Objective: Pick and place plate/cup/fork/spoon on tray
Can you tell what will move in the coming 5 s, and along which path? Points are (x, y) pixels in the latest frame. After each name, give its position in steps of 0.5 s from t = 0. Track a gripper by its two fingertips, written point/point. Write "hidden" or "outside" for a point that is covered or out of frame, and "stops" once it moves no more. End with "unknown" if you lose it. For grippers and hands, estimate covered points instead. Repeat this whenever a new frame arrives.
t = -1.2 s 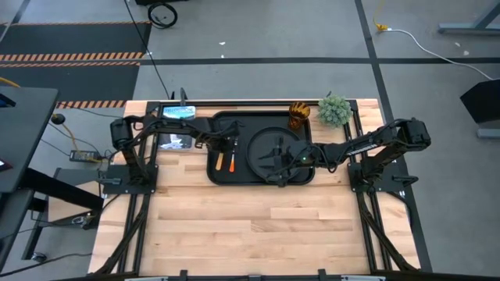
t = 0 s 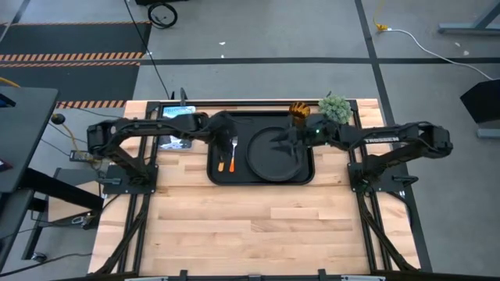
robot's left gripper: (231, 139)/(233, 145) (229, 145)/(228, 150) (229, 160)/(228, 165) (220, 164)/(219, 169) (211, 160)/(211, 166) (204, 161)/(203, 166) (204, 165)/(204, 170) (196, 170)/(195, 175) (191, 172)/(190, 177) stops
robot's right gripper: (270, 149)/(269, 142) (282, 148)/(282, 142) (296, 150)/(296, 144) (305, 147)/(305, 141) (308, 136)/(308, 131) stops

